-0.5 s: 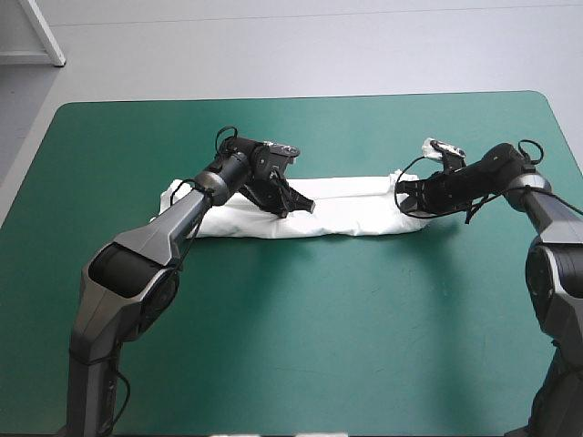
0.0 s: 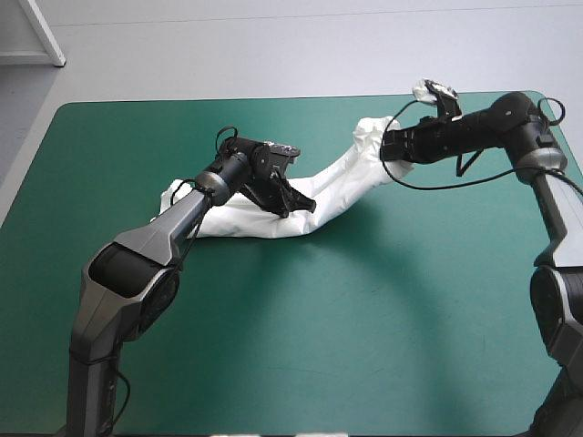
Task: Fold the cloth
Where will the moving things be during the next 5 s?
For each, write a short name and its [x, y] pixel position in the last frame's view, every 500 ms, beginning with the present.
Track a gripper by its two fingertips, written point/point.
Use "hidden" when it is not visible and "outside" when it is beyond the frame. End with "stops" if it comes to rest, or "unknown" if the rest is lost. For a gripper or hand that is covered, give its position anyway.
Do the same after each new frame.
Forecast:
white cloth: [278, 193] [267, 193] [257, 193] [246, 195] [224, 205] [220, 207] [220, 207] [219, 207] [231, 203] [309, 181] [368, 168]
left gripper: [313, 212]/[316, 203] [285, 215]/[289, 205] [257, 217]/[262, 207] [180, 320]/[184, 308] [163, 386]/[166, 372] [166, 388]/[169, 373] [166, 388]/[169, 374] [167, 388]/[170, 374] [167, 389]/[170, 374] [165, 388]/[168, 374] [162, 389]/[166, 374]
right gripper: [382, 143]/[381, 157] [347, 137]/[347, 150] [312, 132]/[314, 143] [259, 139]/[261, 151] [182, 179]/[185, 188] [179, 167]/[185, 176] [204, 182]/[214, 192] [228, 196]/[243, 208] [260, 202]/[278, 216] [332, 167]/[340, 176] [392, 143]/[398, 154]

